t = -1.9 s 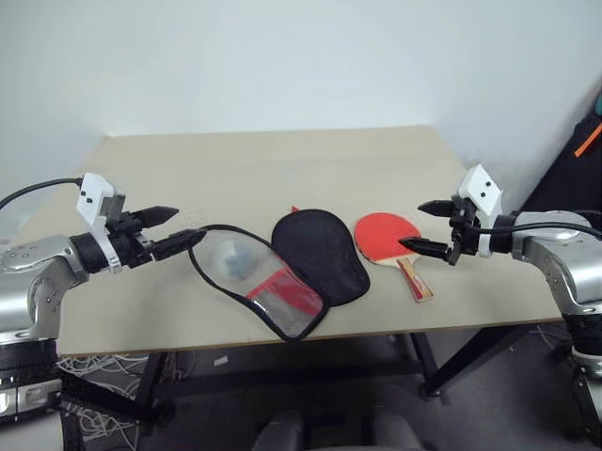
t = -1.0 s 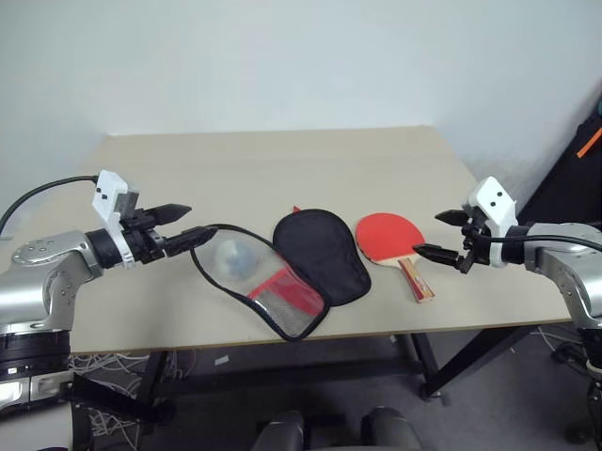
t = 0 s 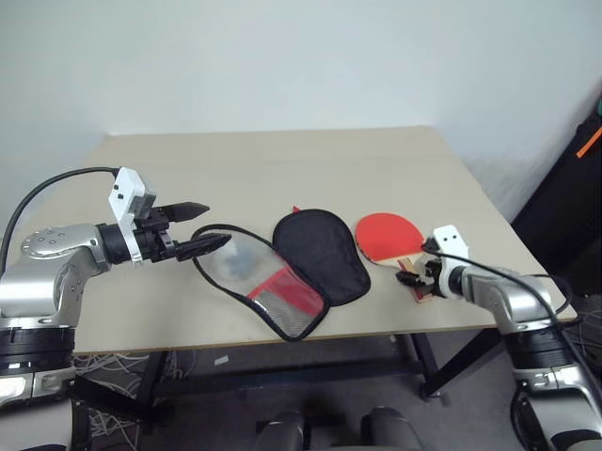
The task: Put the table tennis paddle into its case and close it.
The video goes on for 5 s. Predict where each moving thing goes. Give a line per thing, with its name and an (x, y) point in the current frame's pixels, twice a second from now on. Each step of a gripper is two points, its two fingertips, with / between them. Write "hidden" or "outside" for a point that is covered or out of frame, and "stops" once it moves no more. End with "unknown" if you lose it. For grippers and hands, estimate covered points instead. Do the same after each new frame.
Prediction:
red table tennis paddle: (392, 250) (392, 250) (365, 244) (320, 234) (319, 240) (310, 241) (306, 247) stops
red and black paddle case: (281, 271) (281, 271) (281, 271) (281, 271) (277, 271) (277, 272) (277, 272) (277, 272) (277, 272) (279, 270) (300, 252)
left gripper: (210, 208)/(232, 236) (213, 210)/(235, 237) (214, 211)/(236, 238) (214, 213)/(236, 239) (214, 218)/(236, 243) (211, 216)/(235, 242) (211, 215)/(234, 241) (211, 215)/(234, 241) (157, 201)/(183, 223) (172, 248)/(181, 255) (252, 241)/(256, 244)
right gripper: (395, 275)/(420, 262) (396, 273)/(416, 264) (371, 267)/(385, 259) (328, 260)/(341, 251) (327, 264)/(339, 255) (318, 265)/(331, 256) (316, 271)/(328, 263) (312, 275)/(332, 263) (349, 233)/(374, 219) (378, 210)/(405, 195) (390, 202)/(418, 184)

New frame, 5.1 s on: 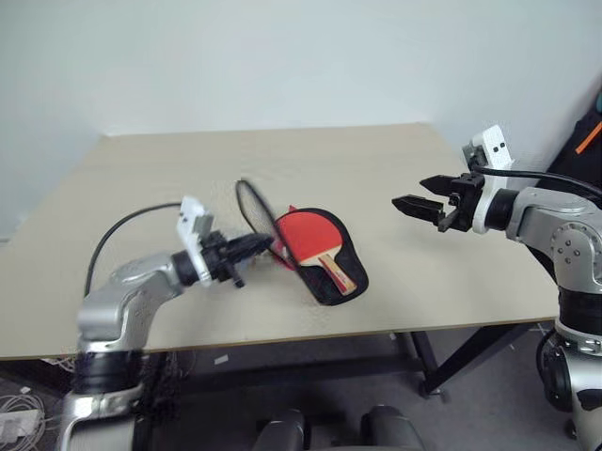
red table tennis paddle: (309, 248) (309, 248) (309, 248) (309, 248) (310, 248) (311, 248) (311, 249) (315, 255) (323, 268) (336, 290) (323, 308)
red and black paddle case: (305, 247) (316, 255) (316, 255) (316, 255) (316, 254) (318, 254) (317, 254) (321, 261) (329, 275) (342, 298) (323, 316)
white and blue plush zipper charm: (230, 258) (230, 258) (230, 258) (230, 258) (230, 258) (230, 258) (230, 258) (235, 256) (246, 252) (262, 260) (262, 260)
left gripper: (270, 236)/(275, 240) (300, 247)/(305, 251) (315, 294)/(319, 298) (322, 295)/(325, 299) (331, 288)/(334, 294) (334, 271)/(338, 278) (326, 272)/(329, 277) (321, 289)/(324, 293) (330, 304)/(333, 308) (340, 332)/(342, 335) (307, 351)/(309, 355)
right gripper: (391, 201)/(420, 182) (392, 202)/(420, 182) (388, 202)/(416, 182) (382, 209)/(409, 191) (377, 209)/(405, 192) (374, 212)/(404, 195) (372, 210)/(401, 194) (367, 208)/(396, 193) (366, 207)/(394, 191) (362, 209)/(389, 193) (361, 209)/(389, 193)

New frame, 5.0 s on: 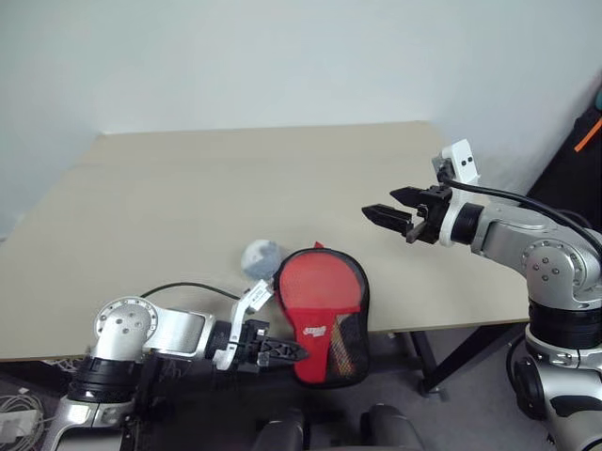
white and blue plush zipper charm: (262, 260) (262, 260) (260, 260) (259, 259) (259, 260) (260, 260) (266, 263) (269, 267) (266, 256) (273, 239) (301, 218)
left gripper: (307, 351)/(309, 355) (310, 350)/(313, 354) (293, 278)/(303, 288) (265, 189)/(283, 205) (254, 209)/(274, 218) (245, 237)/(266, 240) (254, 251)/(273, 250) (261, 260)/(279, 258) (263, 247)/(271, 252) (271, 230)/(278, 234) (302, 210)/(308, 215)
right gripper: (361, 209)/(389, 193) (357, 210)/(385, 195) (344, 214)/(365, 201) (328, 218)/(342, 209) (316, 242)/(323, 237) (306, 268)/(311, 264) (303, 274)/(308, 271) stops

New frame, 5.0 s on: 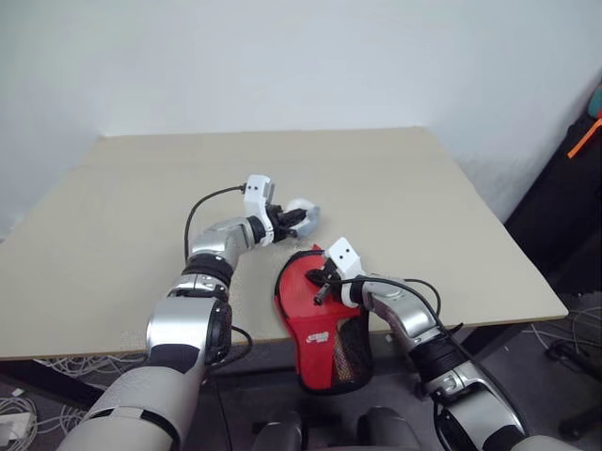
white and blue plush zipper charm: (301, 218) (333, 232) (331, 254) (333, 256) (333, 256) (332, 256) (331, 256) (331, 241) (333, 234) (354, 233) (380, 241)
left gripper: (302, 210)/(308, 215) (334, 224)/(341, 228) (330, 244)/(341, 254) (327, 225)/(348, 244) (325, 218)/(339, 230) (314, 249)/(318, 256) (306, 272)/(309, 276) (322, 281)/(325, 285) (324, 285)/(326, 288) (324, 291)/(326, 295) (325, 294)/(328, 298)
right gripper: (305, 275)/(309, 272) (306, 279)/(311, 275) (318, 281)/(323, 277) (325, 273)/(337, 256) (315, 275)/(334, 245) (323, 261)/(340, 241) (325, 258)/(337, 245) (329, 240)/(335, 232) (330, 232)/(336, 225) (352, 231)/(357, 225) (380, 240)/(386, 233)

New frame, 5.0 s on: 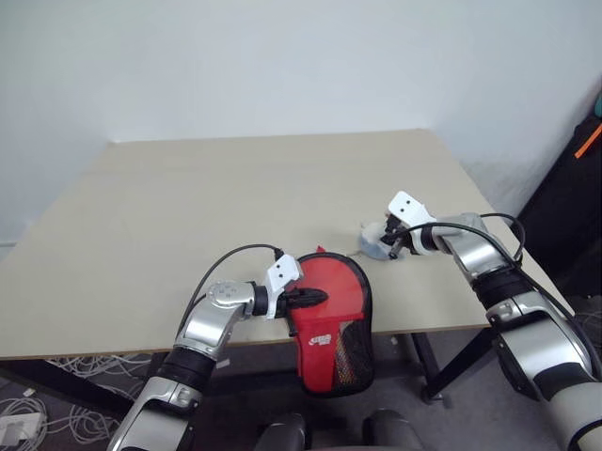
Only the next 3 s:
red table tennis paddle: (325, 313) (330, 313) (336, 314) stops
red and black paddle case: (328, 322) (333, 323) (339, 323) stops
white and blue plush zipper charm: (380, 241) (404, 272) (429, 305) (426, 351) (433, 397) (428, 426) hidden
left gripper: (325, 294)/(328, 298) (328, 294)/(331, 298) (331, 294)/(334, 298) (331, 293)/(334, 297) (331, 293)/(334, 297) (331, 290)/(334, 294) (324, 282)/(333, 303)
right gripper: (380, 240)/(386, 233) (405, 271)/(411, 261) (432, 304)/(438, 290) (434, 352)/(436, 335) (444, 398)/(441, 381) (446, 432)/(436, 406) (406, 368)/(395, 309)

